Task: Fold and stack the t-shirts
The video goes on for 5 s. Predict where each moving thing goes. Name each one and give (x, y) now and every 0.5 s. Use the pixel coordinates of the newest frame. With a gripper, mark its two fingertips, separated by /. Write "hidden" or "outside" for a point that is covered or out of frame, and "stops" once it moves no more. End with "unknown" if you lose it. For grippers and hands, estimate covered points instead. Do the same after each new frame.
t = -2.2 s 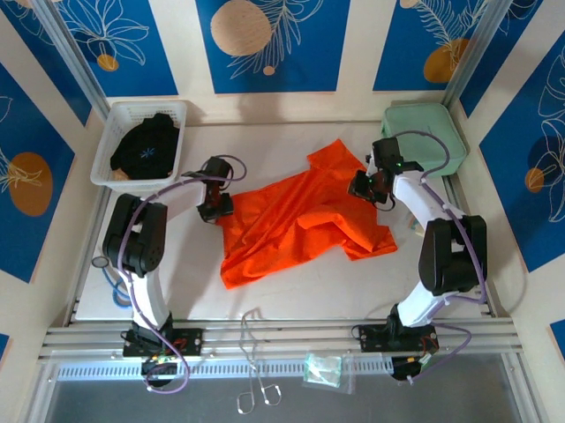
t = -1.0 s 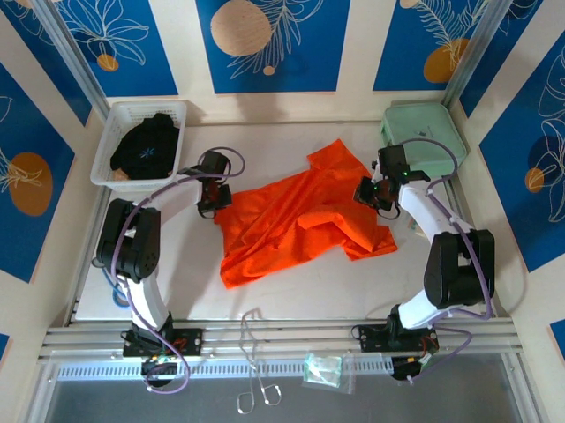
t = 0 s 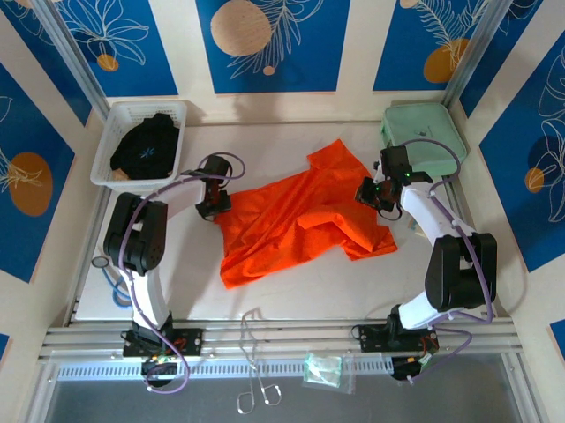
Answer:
orange t-shirt: (303, 217) (303, 217) (298, 215) (290, 212) (285, 205) (285, 205) (285, 204) (297, 213) (302, 214) stops
robot's left gripper: (212, 211)/(221, 209) (216, 211)/(217, 210) (216, 202)/(217, 202) (213, 167)/(213, 167) (211, 157)/(212, 157) (212, 156)/(212, 156) (208, 140)/(209, 140) (205, 142)/(205, 142) (206, 142)/(227, 137) (193, 186)/(218, 182) (205, 242)/(229, 239)
robot's right gripper: (361, 199)/(366, 201) (361, 199)/(366, 201) (361, 201)/(366, 203) (353, 227)/(366, 233) (343, 242)/(356, 247) (328, 249)/(341, 253) (345, 263)/(345, 263) (359, 284)/(360, 284) (343, 247)/(364, 254) (349, 180)/(361, 185) (347, 181)/(360, 185)

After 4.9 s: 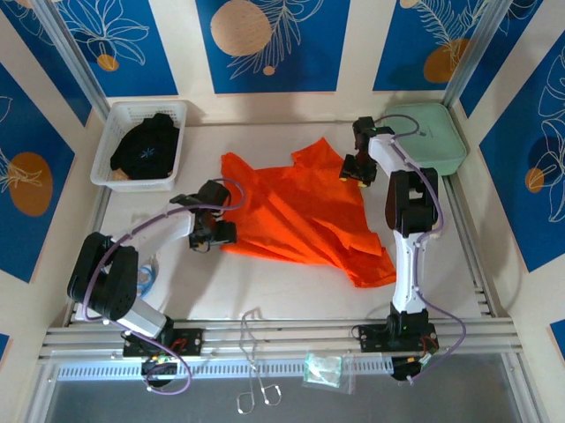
orange t-shirt: (302, 214) (306, 212) (311, 210) (313, 210) (312, 211) (312, 211) (312, 211) (312, 211) (312, 211) (309, 210) (306, 207)
robot's left gripper: (204, 242)/(228, 239) (227, 244)/(233, 243) (214, 217)/(215, 217) (236, 195)/(237, 195) (250, 191)/(267, 193) (238, 198)/(253, 199) (241, 208)/(255, 208) (241, 206)/(254, 207) (246, 206)/(250, 207) (246, 199)/(246, 199) (237, 209)/(237, 209)
robot's right gripper: (346, 180)/(360, 184) (355, 182)/(356, 182) (357, 169)/(358, 169) (347, 175)/(363, 178) (338, 187)/(356, 189) (333, 202)/(344, 203) (338, 201)/(347, 203) (339, 201)/(346, 202) (340, 201)/(346, 202) (341, 203)/(347, 204) (342, 187)/(342, 187)

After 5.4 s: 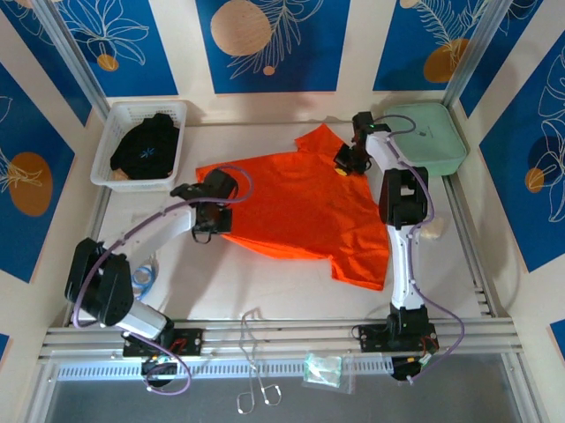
orange t-shirt: (304, 205) (299, 206) (295, 206) (290, 206) (290, 206) (287, 206) (288, 206) (288, 207) (288, 207) (292, 214) (299, 226)
robot's left gripper: (217, 227)/(217, 227) (193, 267)/(193, 267) (188, 254)/(209, 251) (215, 195)/(232, 194) (216, 195)/(227, 194) (210, 181)/(220, 180) (210, 181)/(224, 179) (214, 156)/(237, 152) (215, 219)/(236, 216) (215, 222)/(234, 218) (223, 231)/(242, 228)
robot's right gripper: (340, 172)/(341, 173) (347, 171)/(347, 171) (340, 168)/(343, 171) (352, 206)/(356, 208) (346, 269)/(347, 269) (355, 272)/(355, 272) (362, 276)/(362, 277) (374, 221)/(374, 222) (367, 217)/(367, 217) (374, 229)/(374, 229) (386, 248)/(386, 249)

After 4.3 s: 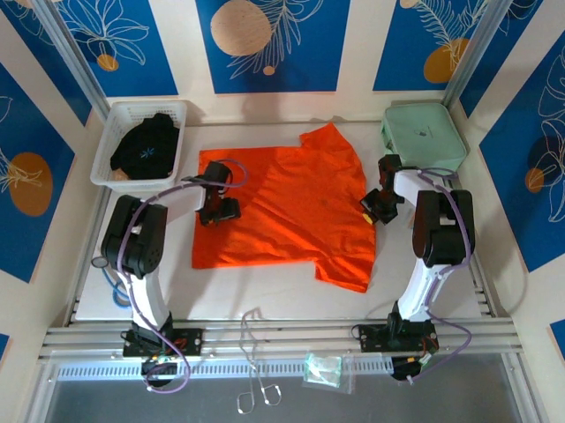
orange t-shirt: (288, 207) (298, 224) (301, 230) (301, 231) (301, 231) (300, 232) (300, 233) (299, 234) (298, 233) (292, 227) (298, 217)
robot's left gripper: (214, 221)/(234, 217) (221, 228)/(240, 225) (218, 238)/(239, 236) (209, 172)/(229, 169) (207, 173)/(221, 171) (208, 172)/(221, 171) (217, 173)/(217, 173) (213, 177)/(213, 177) (214, 169)/(215, 169) (216, 160)/(217, 160) (213, 157)/(214, 157)
robot's right gripper: (370, 220)/(370, 221) (383, 245)/(383, 245) (386, 248)/(387, 248) (377, 219)/(377, 219) (370, 219)/(371, 219) (366, 222)/(368, 223) (365, 222)/(368, 223) (364, 170)/(377, 175) (356, 166)/(370, 168) (355, 169)/(356, 169) (358, 144)/(358, 144)

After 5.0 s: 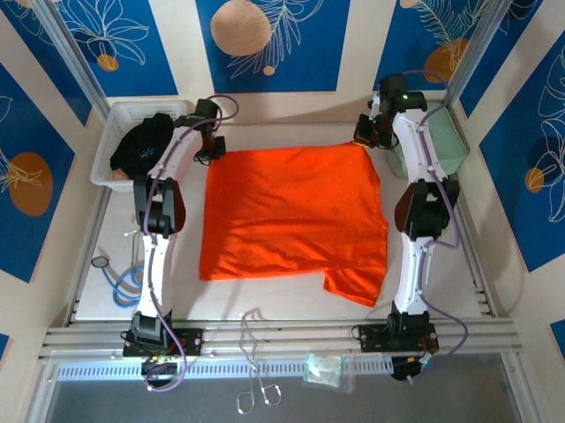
orange t-shirt: (298, 217) (290, 228) (290, 228) (290, 228) (290, 228) (289, 222) (288, 198) (310, 203) (278, 232) (278, 224) (286, 194)
robot's left gripper: (213, 157)/(214, 157) (213, 170)/(213, 170) (213, 170)/(214, 170) (214, 172)/(214, 172) (214, 172)/(214, 172) (214, 167)/(214, 167) (189, 126)/(189, 126) (125, 149)/(126, 149) (119, 146)/(120, 146) (182, 148)/(183, 148) (210, 141)/(210, 141)
robot's right gripper: (358, 144)/(358, 144) (326, 218)/(338, 222) (345, 183)/(362, 190) (341, 177)/(354, 182) (340, 181)/(348, 184) (344, 172)/(345, 173) (379, 137)/(379, 137) (462, 160)/(463, 160) (448, 119)/(449, 119) (380, 113)/(380, 113) (367, 106)/(368, 106)

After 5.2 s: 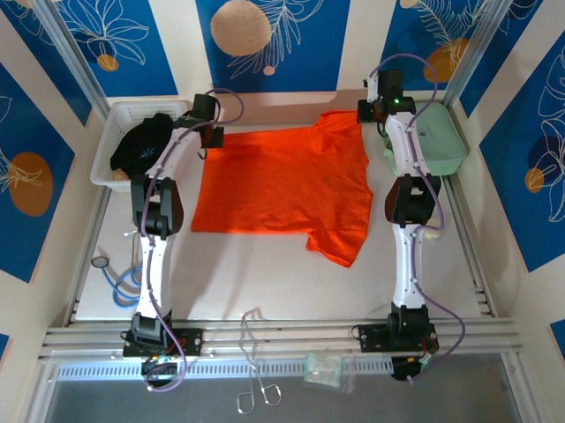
orange t-shirt: (290, 182) (288, 189) (287, 195) (286, 199) (286, 199) (279, 204) (279, 204) (279, 204) (280, 205) stops
robot's left gripper: (209, 140)/(210, 140) (207, 159)/(207, 159) (202, 166)/(208, 167) (186, 141)/(210, 142) (169, 149)/(200, 149) (169, 166)/(197, 165) (204, 150)/(209, 150) (202, 155)/(204, 155) (203, 174)/(203, 174) (205, 183)/(206, 183) (188, 171)/(212, 171)
robot's right gripper: (366, 112)/(366, 112) (358, 147)/(359, 147) (356, 176)/(361, 176) (341, 183)/(357, 185) (321, 161)/(323, 162) (311, 192)/(312, 192) (318, 188)/(319, 188) (332, 200)/(332, 200) (335, 205)/(336, 205) stops

